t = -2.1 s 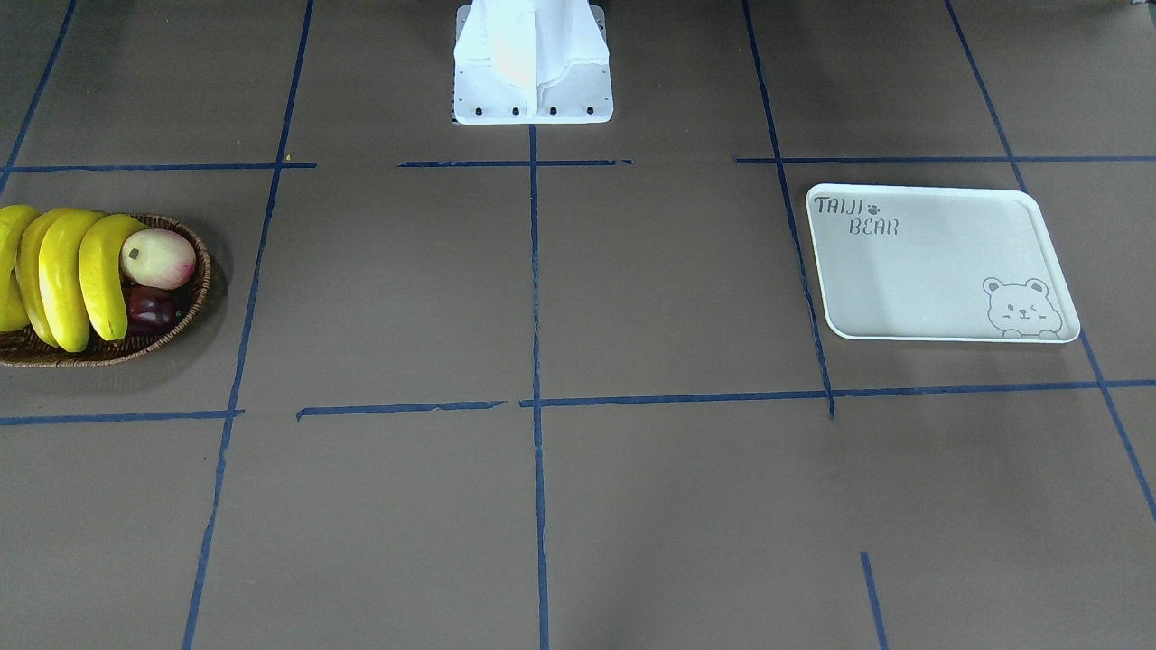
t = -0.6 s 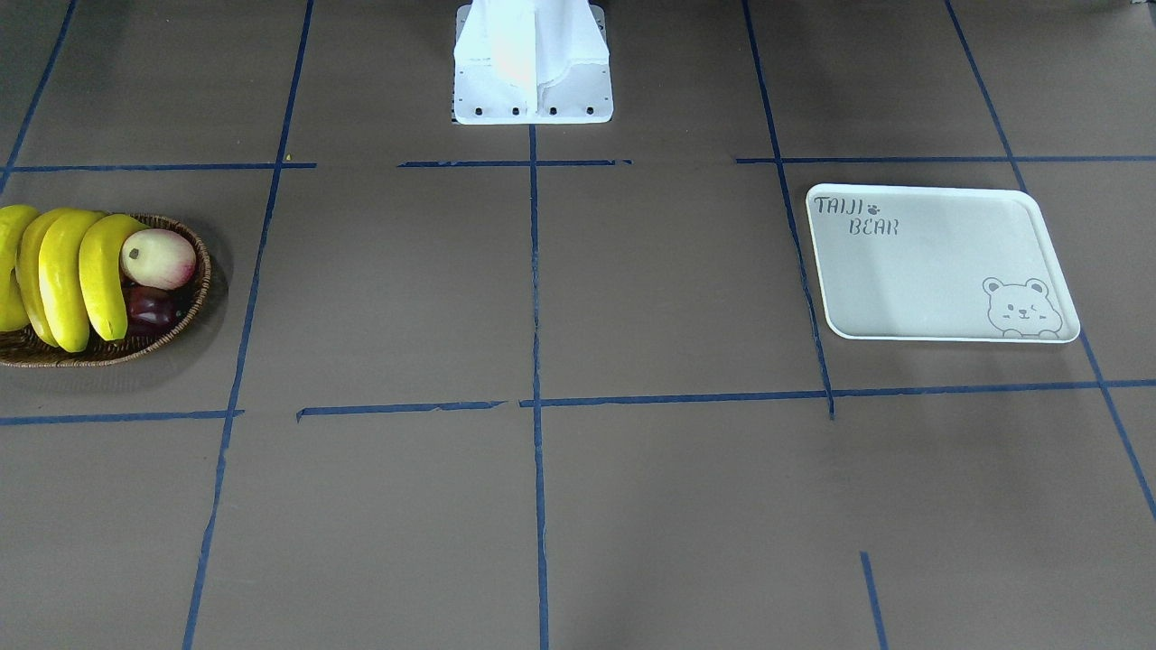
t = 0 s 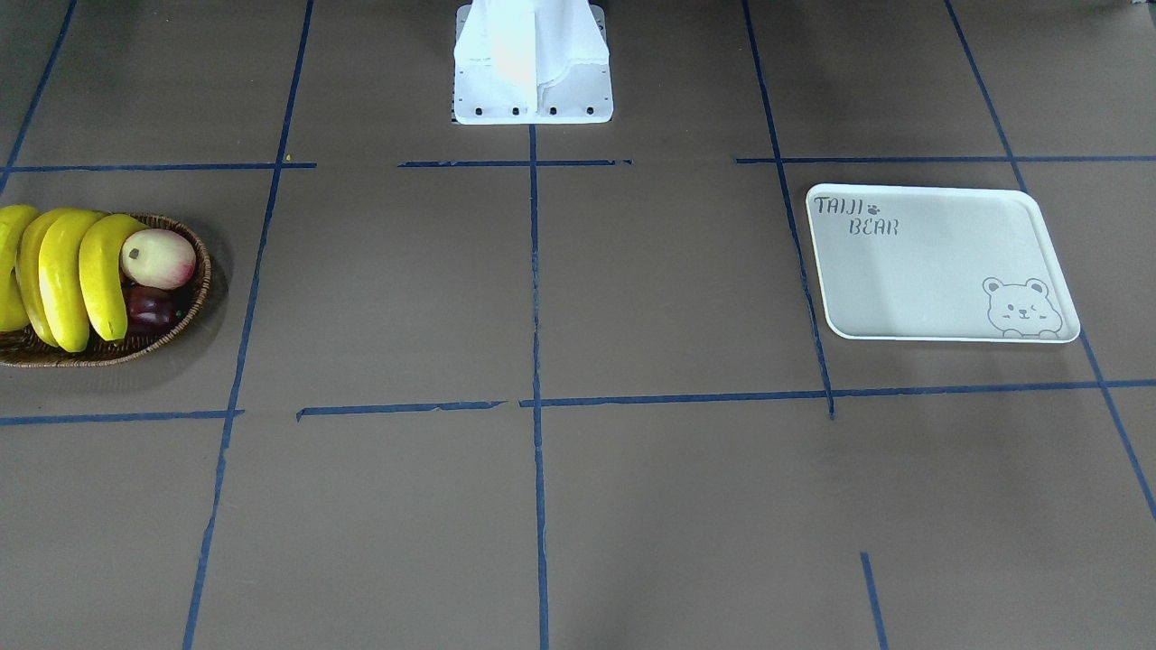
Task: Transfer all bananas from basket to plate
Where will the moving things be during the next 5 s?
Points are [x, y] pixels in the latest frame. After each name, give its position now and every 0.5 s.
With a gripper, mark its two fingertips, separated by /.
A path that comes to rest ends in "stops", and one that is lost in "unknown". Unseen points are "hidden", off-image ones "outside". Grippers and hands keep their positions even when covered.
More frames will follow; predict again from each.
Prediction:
yellow banana: [7, 267] [7, 267] [7, 267] [7, 267] [7, 267] [8, 275] [11, 290] [4, 316] [0, 332] hidden hidden
robot's right gripper: outside outside outside outside [23, 222]/outside [30, 221]/outside [28, 227]/outside [12, 228]/outside outside outside outside

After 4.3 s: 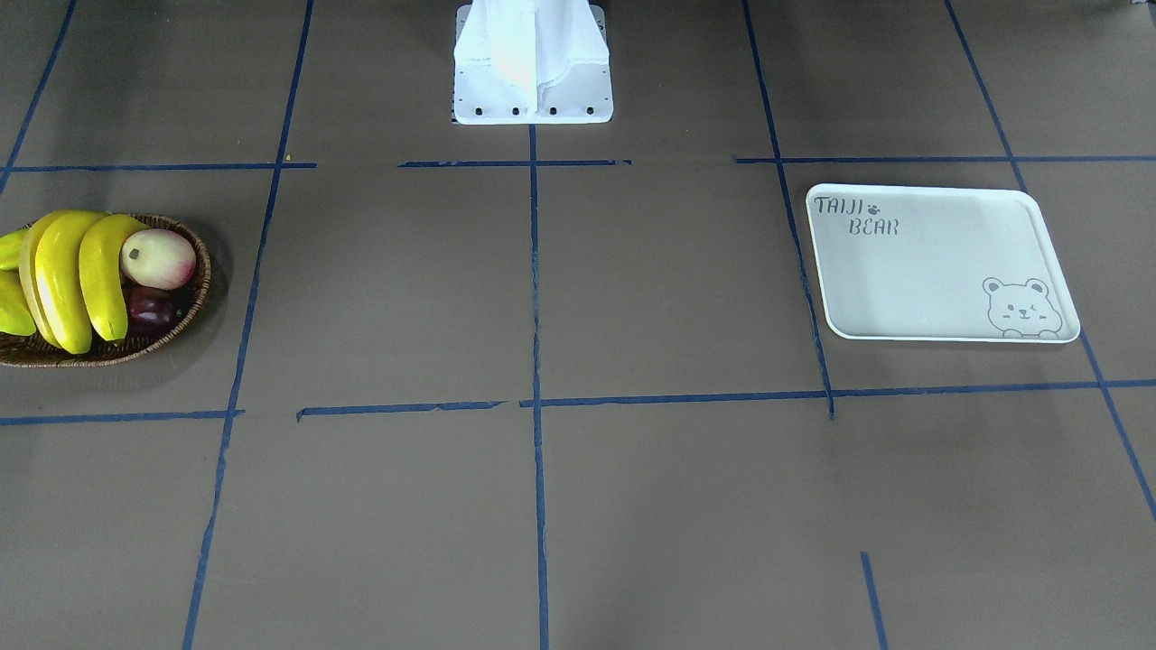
yellow banana: hidden hidden hidden [105, 374] [305, 315] [505, 255] [520, 251] [527, 249] [533, 245] [537, 241] [547, 240]
robot's left gripper: outside outside outside [1151, 281]/[1094, 279] [1090, 308]/[1033, 303] [975, 317]/[924, 315] [787, 283]/[741, 290] [652, 264]/[606, 277] [577, 254]/[531, 271] [558, 248]/[516, 263] [544, 261]/[527, 267]
robot's right gripper: outside outside outside [56, 283]/[38, 287] [349, 270]/[333, 276] [515, 187]/[499, 199] [531, 181]/[513, 192] [534, 180]/[516, 191] [537, 177]/[519, 189] [540, 173]/[523, 185] [546, 162]/[523, 179]

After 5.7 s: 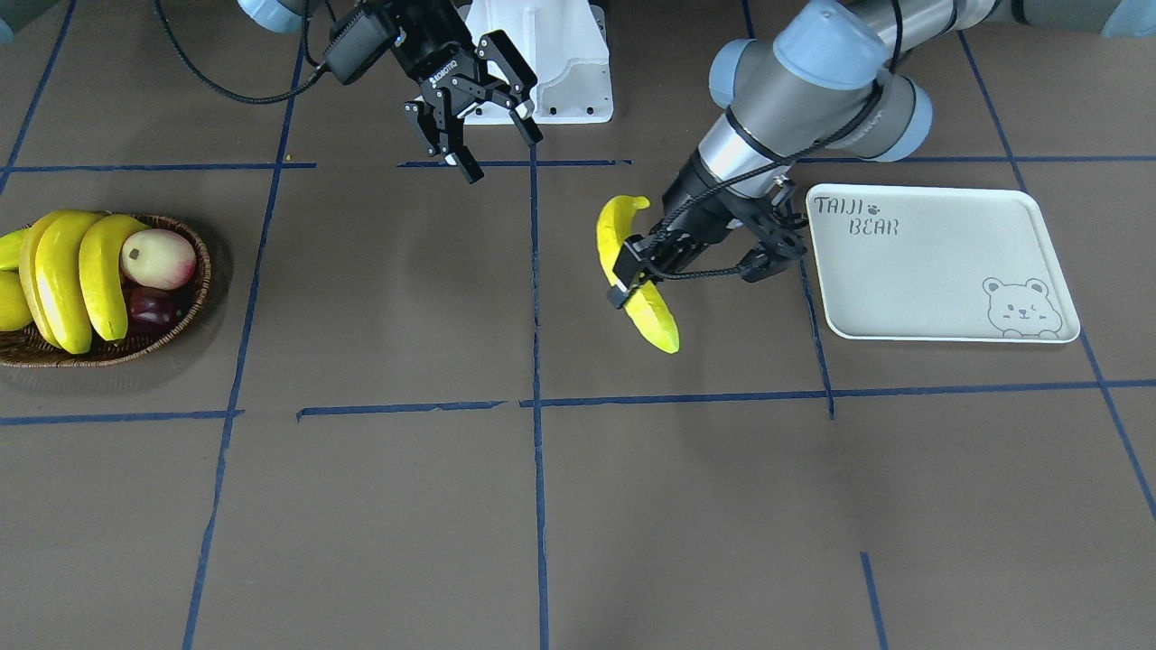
yellow banana: [632, 274] [760, 279] [934, 271] [983, 273] [991, 278] stops
robot's left gripper: [627, 296]/[610, 301] [806, 297]/[788, 298] [949, 282]/[928, 283] [1006, 288]/[985, 289] [1038, 283]/[982, 283] [1066, 262]/[1016, 258] stops
robot's right gripper: [537, 145]/[483, 180] [444, 206]/[373, 227] [299, 243]/[224, 260] [204, 254]/[126, 272] [173, 252]/[94, 270] [89, 236]/[9, 255] [68, 215]/[1, 224] [71, 238]/[14, 244] [87, 243]/[33, 250] [86, 246]/[51, 252] [80, 246]/[56, 250]

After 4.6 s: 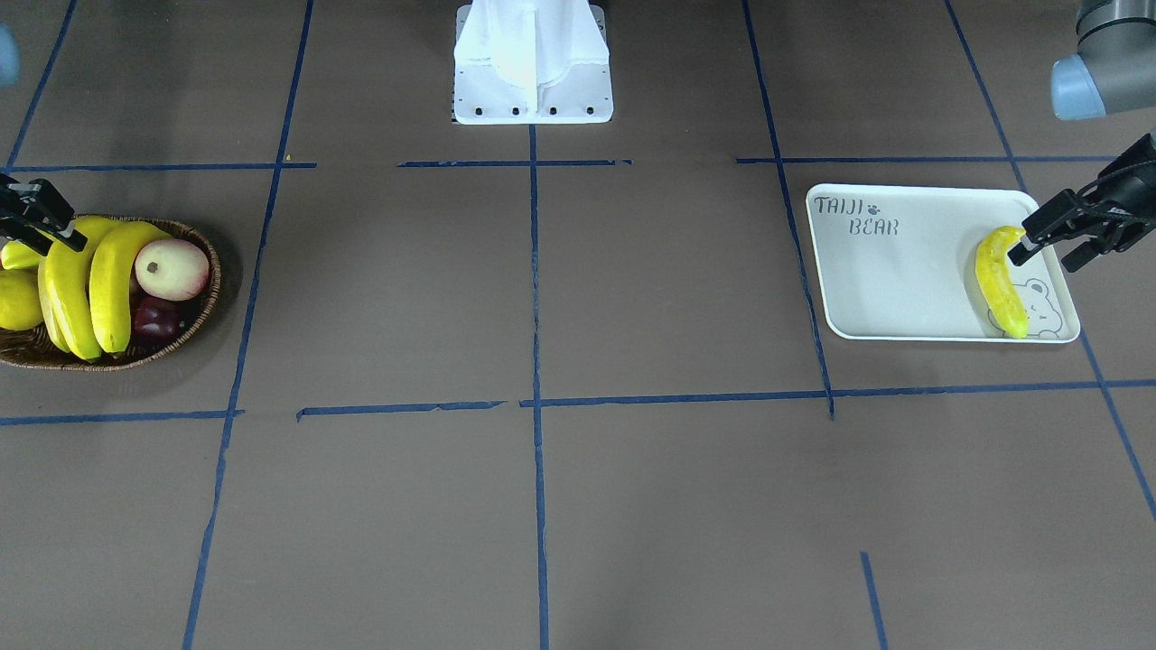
yellow banana: [69, 285] [51, 272] [33, 259] [113, 274] [293, 312] [387, 285] [482, 257] [504, 251] [508, 246] [511, 239] [638, 252]
robot's left gripper: [1063, 269]/[1013, 262] [1062, 270]/[1012, 264] [1062, 270]/[1011, 264] [1050, 283]/[1000, 276] [929, 300]/[888, 302] [743, 279]/[706, 295] [595, 259]/[554, 274] [537, 245]/[493, 257] [511, 256]/[475, 265] [506, 265]/[485, 271] [539, 281]/[523, 287]
robot's right gripper: [85, 247]/[54, 252] [79, 245]/[54, 249] [40, 223]/[18, 230] [66, 230]/[44, 240] [296, 268]/[272, 275] [439, 237]/[413, 245] [496, 207]/[470, 218] [511, 199]/[485, 210] [513, 194]/[488, 205] [518, 181]/[480, 198] [513, 152]/[449, 185]

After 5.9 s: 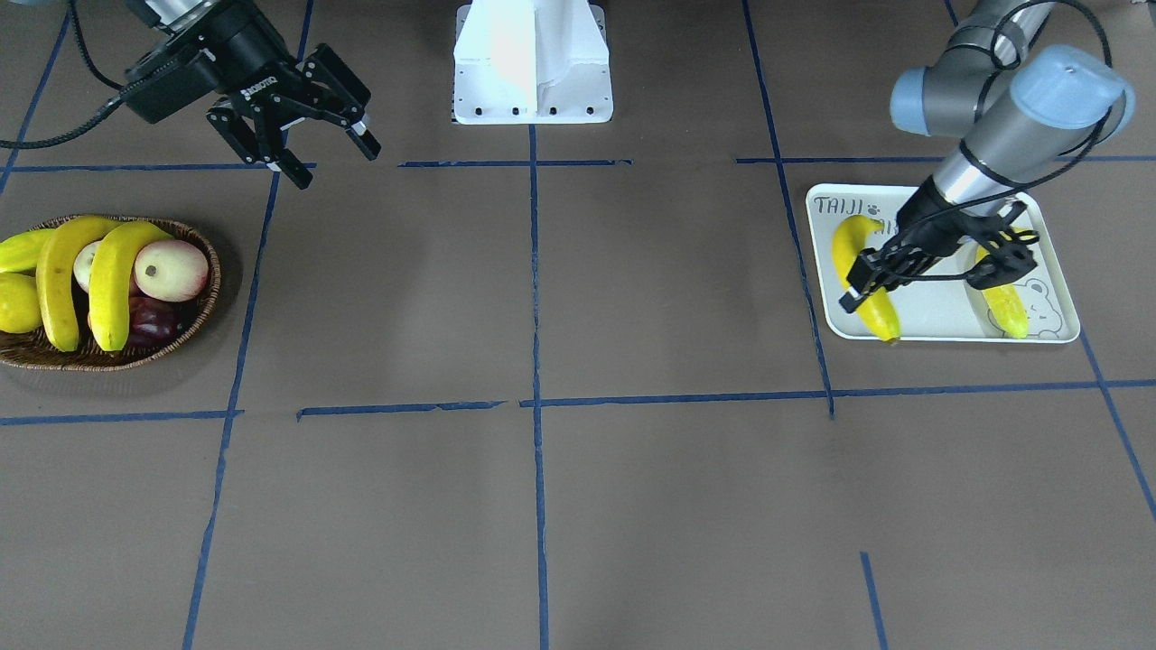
yellow banana: [862, 276] [898, 280] [935, 283] [954, 285] stops
yellow banana: [112, 282] [112, 282] [112, 282] [112, 282] [112, 282] [111, 283] [108, 280] [90, 253] [210, 243] [331, 233] [451, 223]
robot's left gripper: [901, 297]/[884, 300] [970, 275]/[951, 279] [990, 263]/[941, 270] [962, 254]/[913, 255] [948, 257]/[898, 255] [943, 264]/[893, 262] [942, 265]/[892, 262] [942, 265]/[892, 262] [922, 275]/[872, 272] [812, 283]/[770, 284] [682, 249]/[640, 250]
robot's right gripper: [360, 162]/[297, 187] [331, 175]/[268, 198] [301, 187]/[236, 206] [213, 201]/[144, 213] [153, 219]/[83, 221] [156, 256]/[88, 255] [139, 261]/[109, 260] [114, 229]/[87, 230] [185, 234]/[160, 241] [399, 223]/[375, 231] [493, 187]/[470, 198]

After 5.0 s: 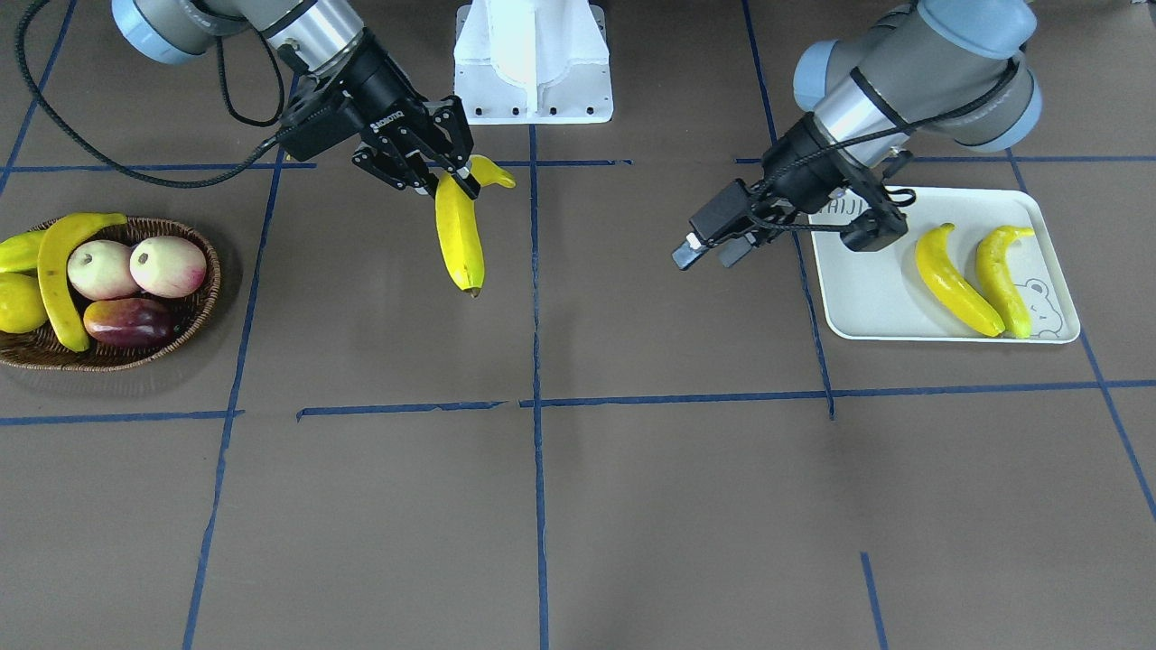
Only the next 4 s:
yellow banana: [461, 222] [485, 211] [504, 205] [509, 208] [514, 211] [548, 218] [674, 236] [799, 255] [905, 271]
robot's left gripper: [673, 247]/[631, 248] [574, 243]/[525, 243] [527, 236]/[475, 235] [505, 237]/[480, 237] [507, 242]/[488, 242] [564, 273]/[548, 275] [799, 294]/[785, 297] [912, 278]/[895, 281] [935, 271]/[889, 279]
robot's right gripper: [497, 185]/[473, 196] [515, 176]/[491, 187] [516, 176]/[493, 186] [516, 175]/[492, 186] [523, 165]/[480, 186] [507, 135]/[446, 168] [372, 162]/[309, 188] [303, 186]/[237, 209] [263, 198]/[196, 219]

